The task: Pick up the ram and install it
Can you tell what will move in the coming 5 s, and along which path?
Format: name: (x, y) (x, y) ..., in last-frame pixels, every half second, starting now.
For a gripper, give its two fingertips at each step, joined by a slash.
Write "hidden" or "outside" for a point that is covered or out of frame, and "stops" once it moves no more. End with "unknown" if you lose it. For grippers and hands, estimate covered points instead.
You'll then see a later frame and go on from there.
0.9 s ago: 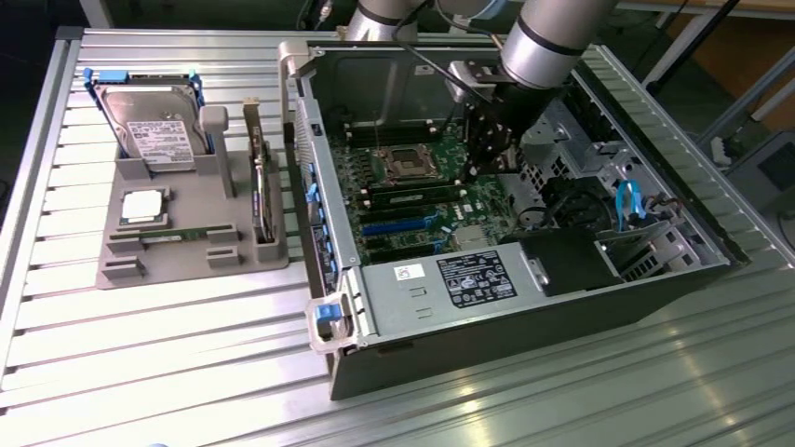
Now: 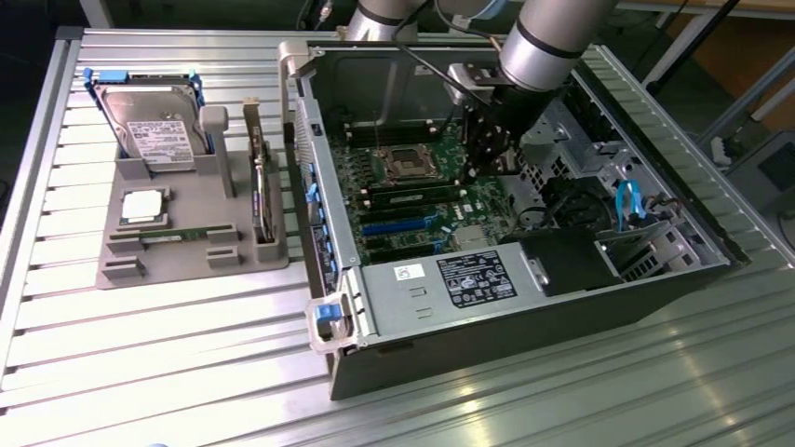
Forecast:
gripper: (444, 189)/(444, 189) (442, 193)/(442, 193) (442, 192)/(442, 192) (426, 190)/(426, 190) (405, 192)/(405, 192) (387, 194)/(387, 194) (374, 196)/(374, 196) (371, 200)/(371, 200) (372, 197)/(372, 197) (384, 194)/(384, 194) (393, 192)/(393, 192)

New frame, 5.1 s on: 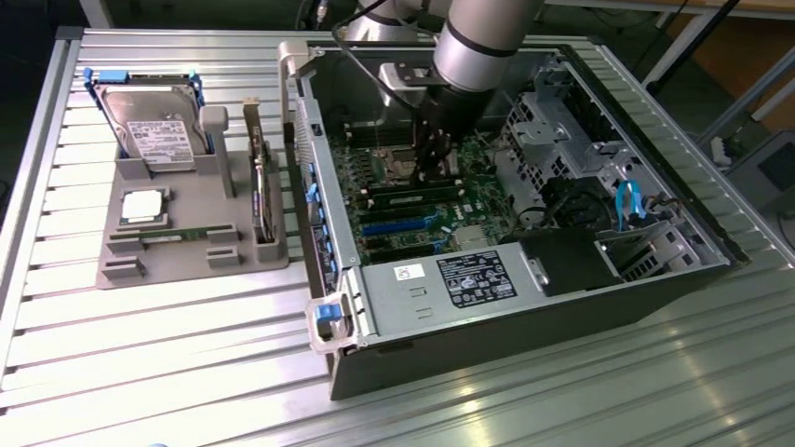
gripper: (395, 192)/(395, 192) (412, 187)/(412, 187) (428, 183)/(428, 183) (438, 180)/(438, 180) (447, 174)/(447, 174) (459, 167)/(459, 167) stops

